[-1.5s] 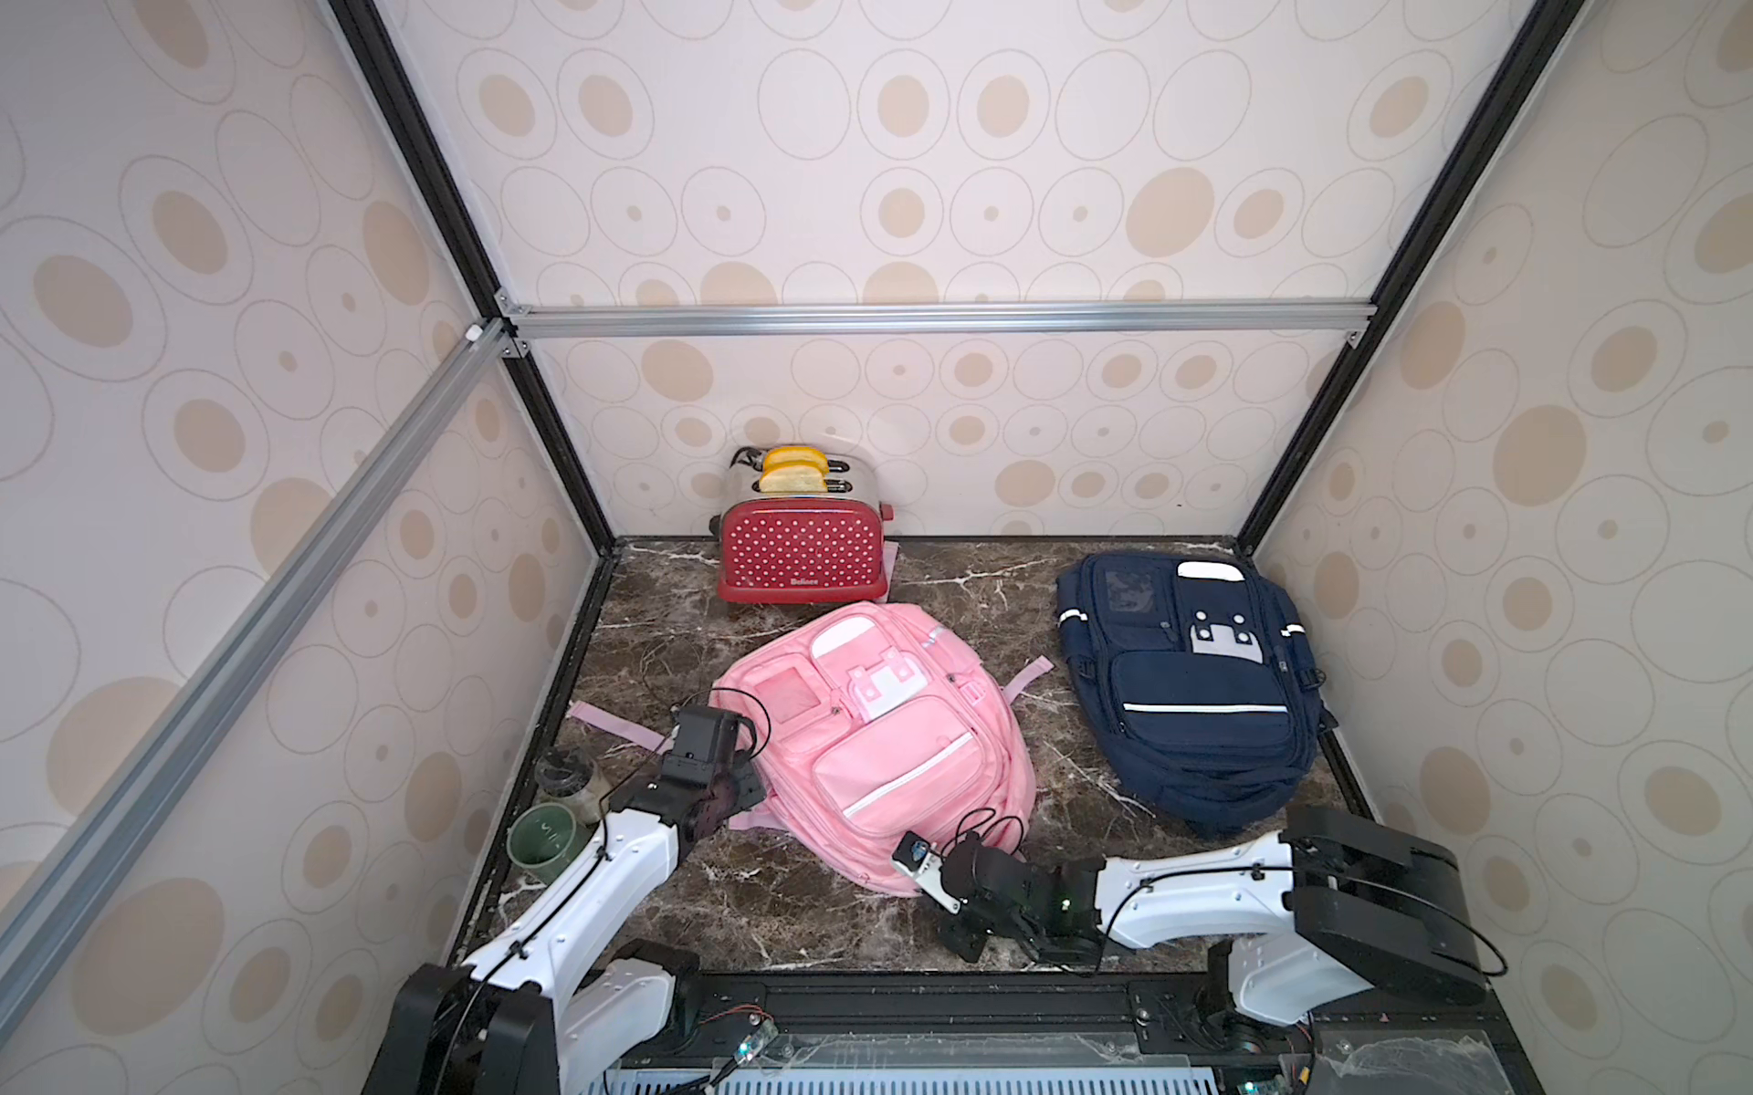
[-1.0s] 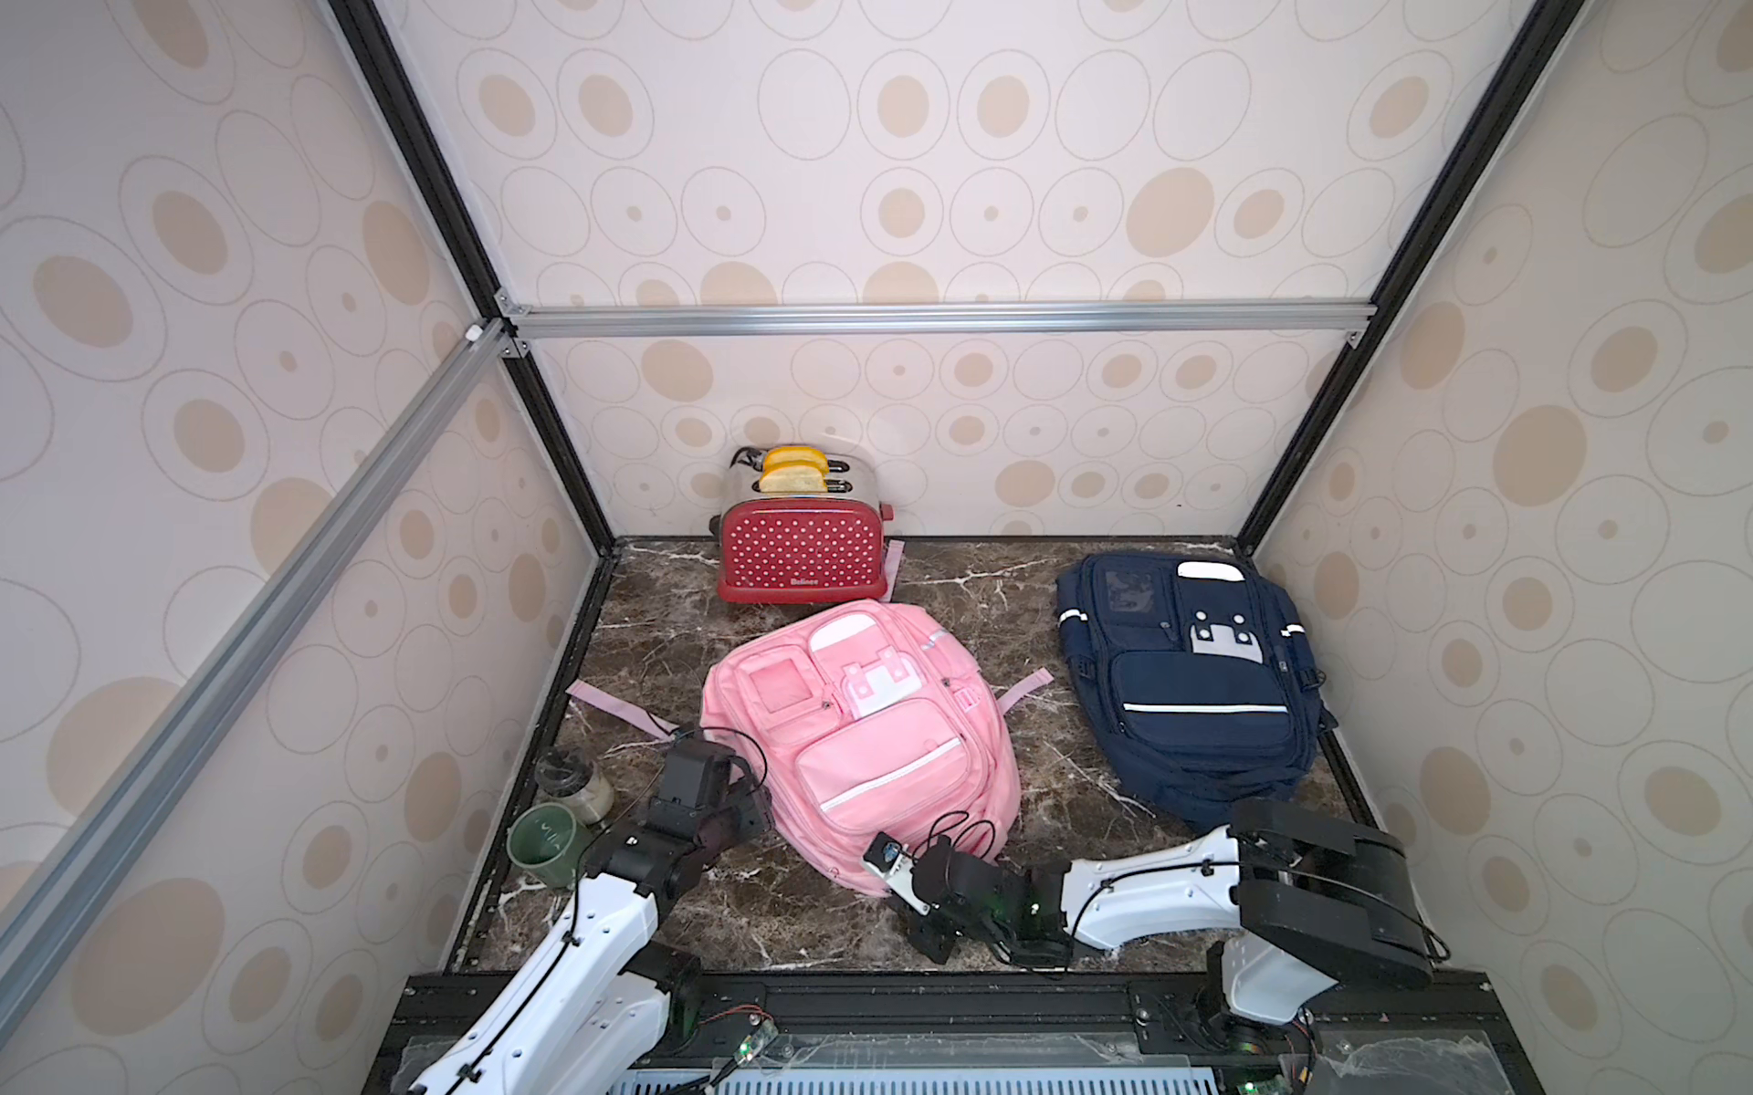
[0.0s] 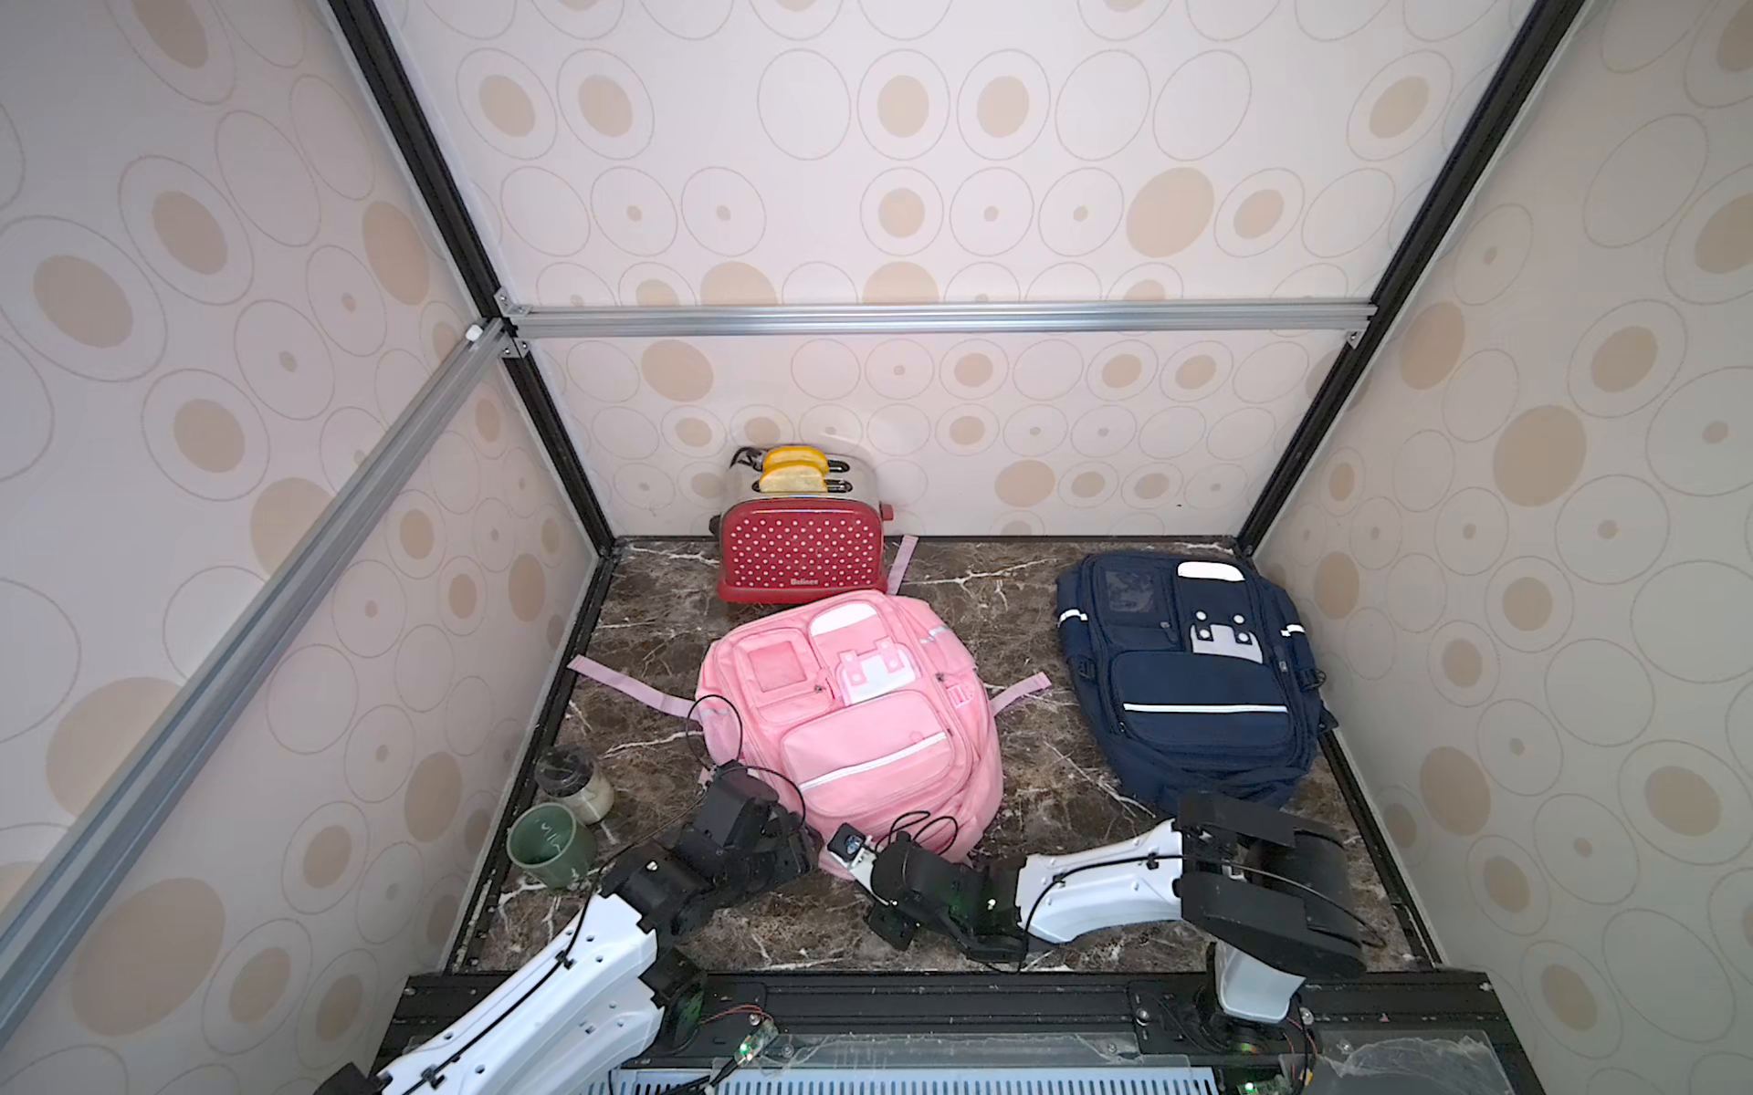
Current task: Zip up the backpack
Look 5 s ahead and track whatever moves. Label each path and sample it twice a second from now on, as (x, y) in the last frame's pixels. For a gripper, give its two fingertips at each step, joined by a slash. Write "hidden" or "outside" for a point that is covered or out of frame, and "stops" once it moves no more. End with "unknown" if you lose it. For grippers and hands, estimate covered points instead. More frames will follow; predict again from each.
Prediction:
pink backpack: (849, 731) (849, 731) (849, 731) (849, 733) (857, 737) (859, 741) (885, 736) stops
robot's left gripper: (778, 862)/(819, 842) (802, 849)/(810, 845) (799, 848)/(800, 848) (799, 845)/(800, 845) (800, 842)/(801, 841) (778, 836)/(779, 835) (729, 821)/(778, 807) (738, 835)/(795, 814) (730, 859)/(787, 831) (767, 865)/(815, 837) (786, 856)/(809, 838)
robot's right gripper: (858, 883)/(861, 878) (853, 889)/(856, 884) (860, 894)/(862, 889) (883, 890)/(886, 885) (921, 878)/(923, 873) (909, 889)/(911, 884) (867, 896)/(870, 891) (855, 892)/(858, 887) stops

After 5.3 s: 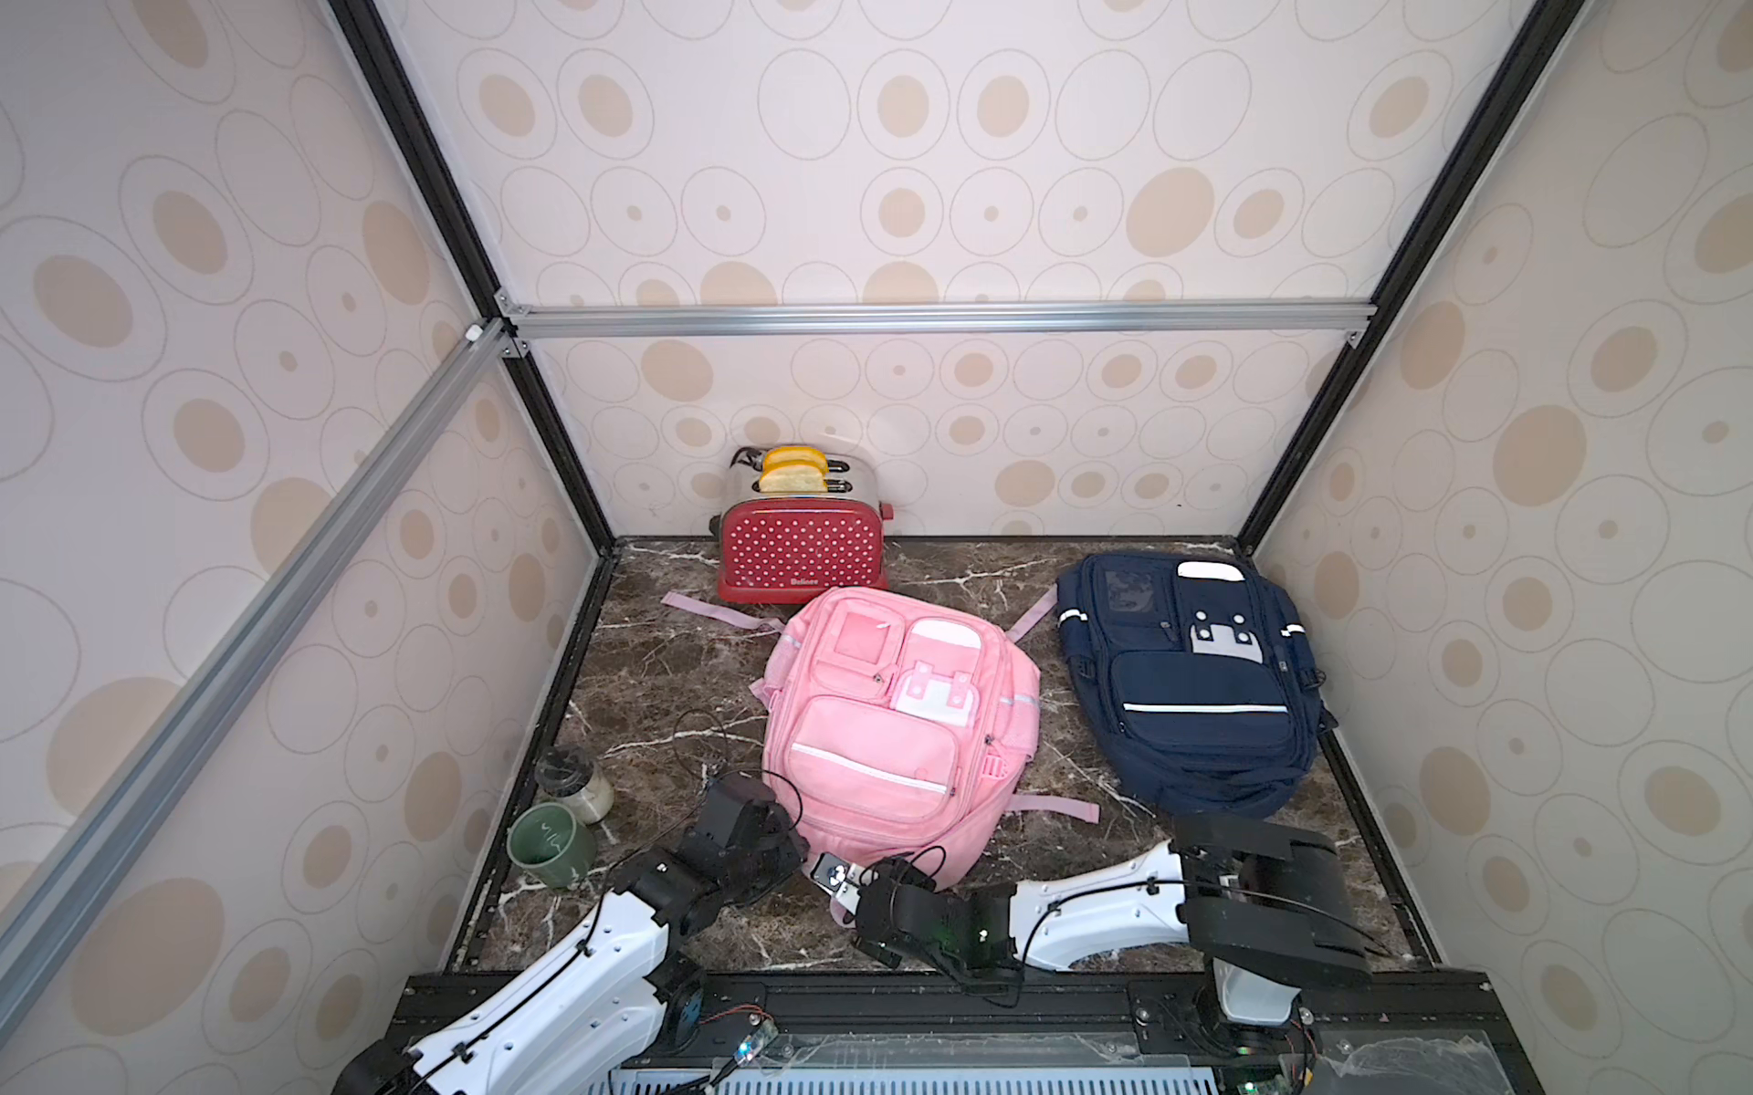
robot's left gripper: (802, 850)/(804, 848) (792, 849)/(795, 848) (797, 849)/(799, 848) (790, 849)/(792, 847) (779, 837)/(782, 836) (762, 831)/(765, 830) (740, 821)/(773, 809) (785, 852)/(826, 837) (819, 867)/(860, 848) (836, 860)/(854, 853) (831, 853)/(834, 852)
robot's right gripper: (848, 893)/(851, 888) (848, 896)/(850, 891) (879, 896)/(881, 892) (922, 894)/(924, 889) (953, 881)/(956, 877) (946, 887)/(949, 883) (946, 885)/(949, 881) (945, 875)/(947, 871) (941, 868)/(943, 864) (938, 862)/(941, 858) (960, 864)/(962, 859)

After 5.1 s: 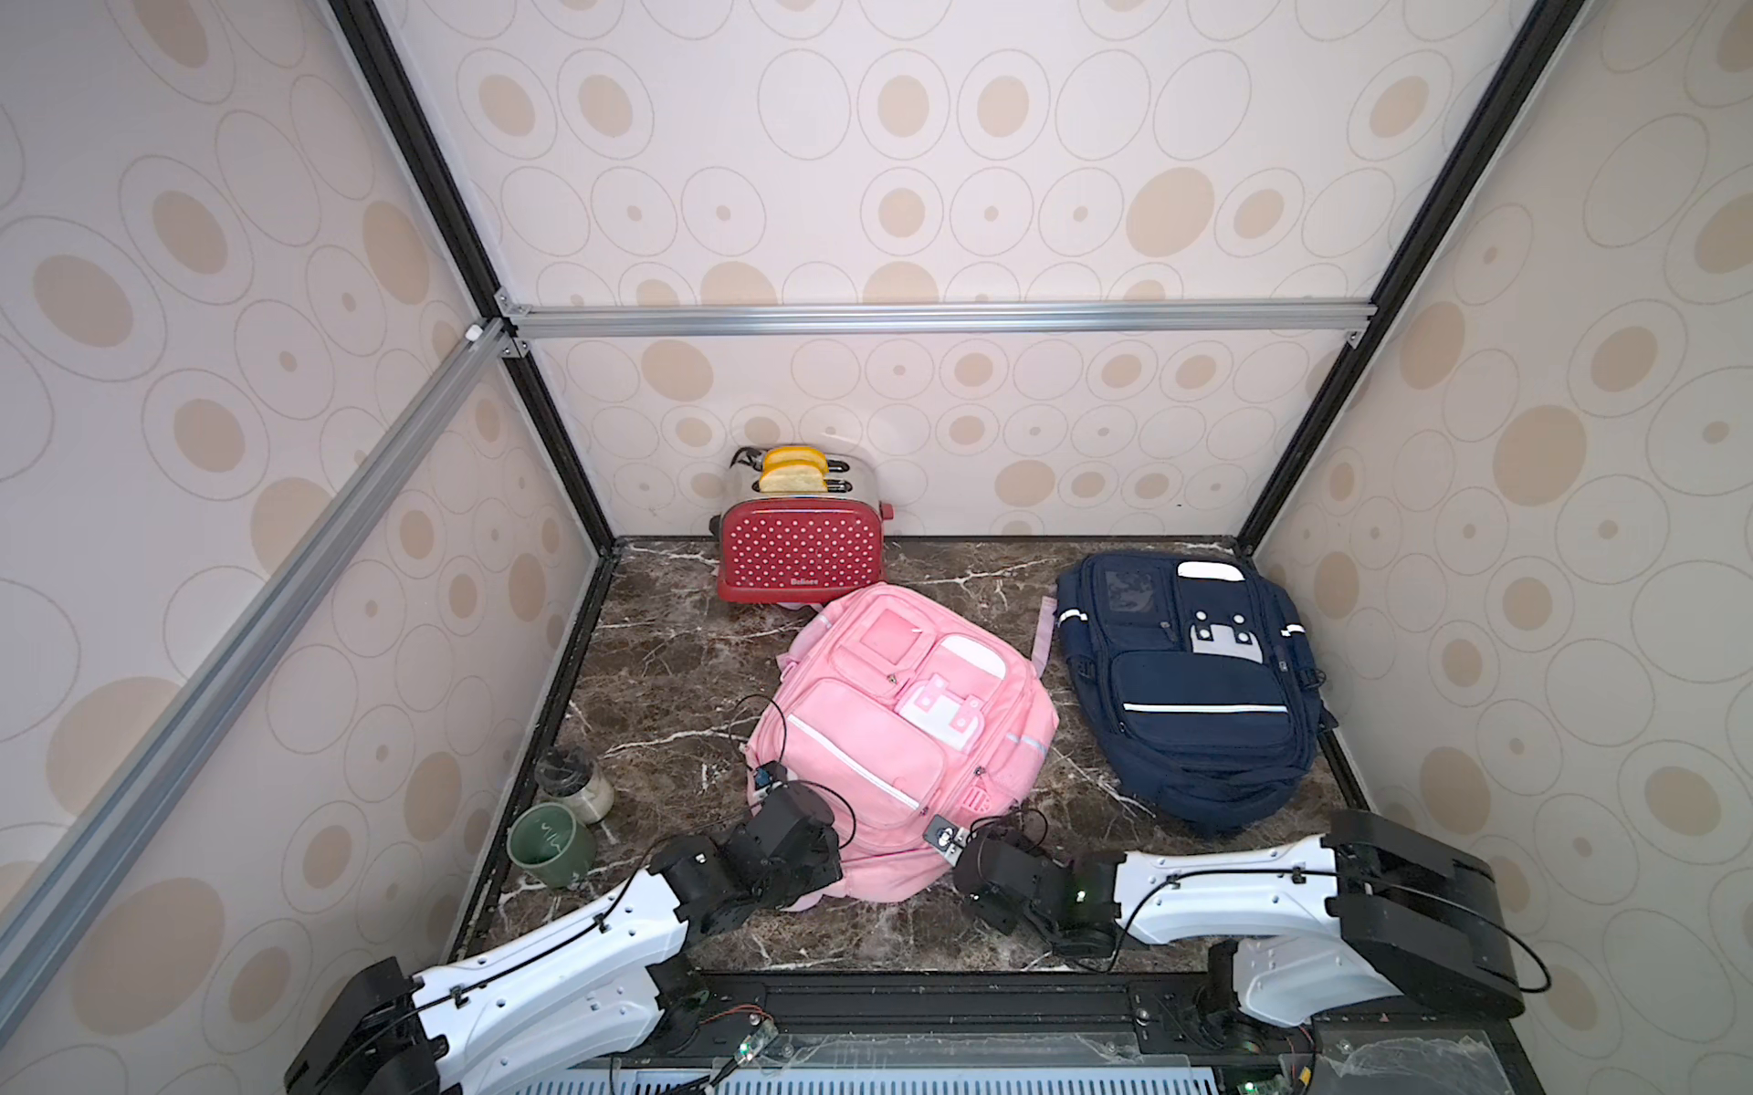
navy blue backpack: (1189, 684) (1189, 684) (1189, 684) (1189, 684) (1189, 684) (1189, 684) (1189, 684) (1182, 687) (1164, 705) (1152, 732) (1153, 742)
robot's left gripper: (829, 853)/(831, 852) (822, 851)/(824, 850) (836, 851)/(838, 851) (847, 846)/(849, 845) (891, 847)/(900, 844) (895, 842)/(937, 830) (829, 818)/(900, 816) (839, 800)/(910, 807) (797, 740)/(871, 746) (788, 736)/(862, 746) (764, 708)/(838, 713)
robot's right gripper: (975, 858)/(978, 854) (1022, 825)/(1026, 822) (1027, 808)/(1030, 806) (1021, 778)/(1024, 776) (1034, 748)/(1037, 746) (1028, 740)/(1051, 725) (1055, 704)/(1109, 679) (1107, 710)/(1133, 707) (1059, 725)/(1076, 722) (1071, 770)/(1090, 767) (1077, 749)/(1141, 733)

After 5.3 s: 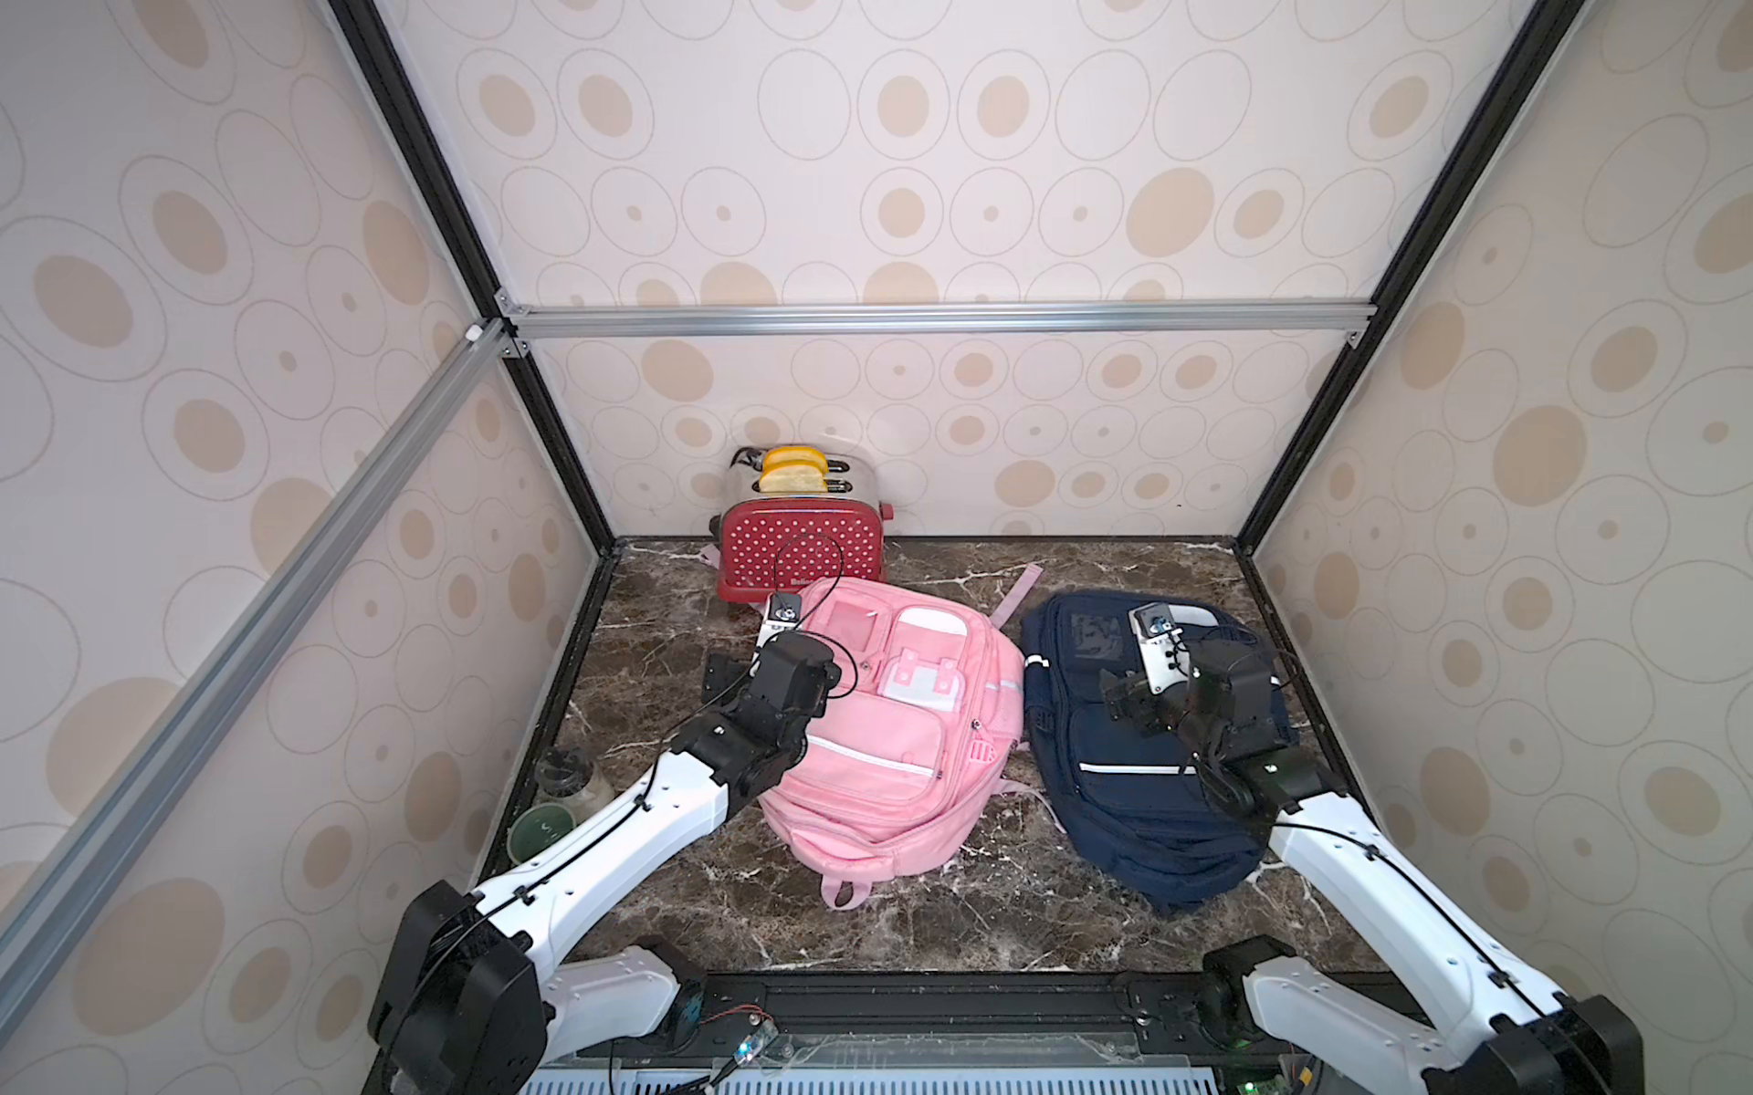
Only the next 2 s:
robot's left gripper: (725, 652)/(800, 660) (645, 675)/(714, 677) (644, 691)/(712, 685) stops
robot's right gripper: (1105, 675)/(1179, 649) (1146, 700)/(1219, 687) stops

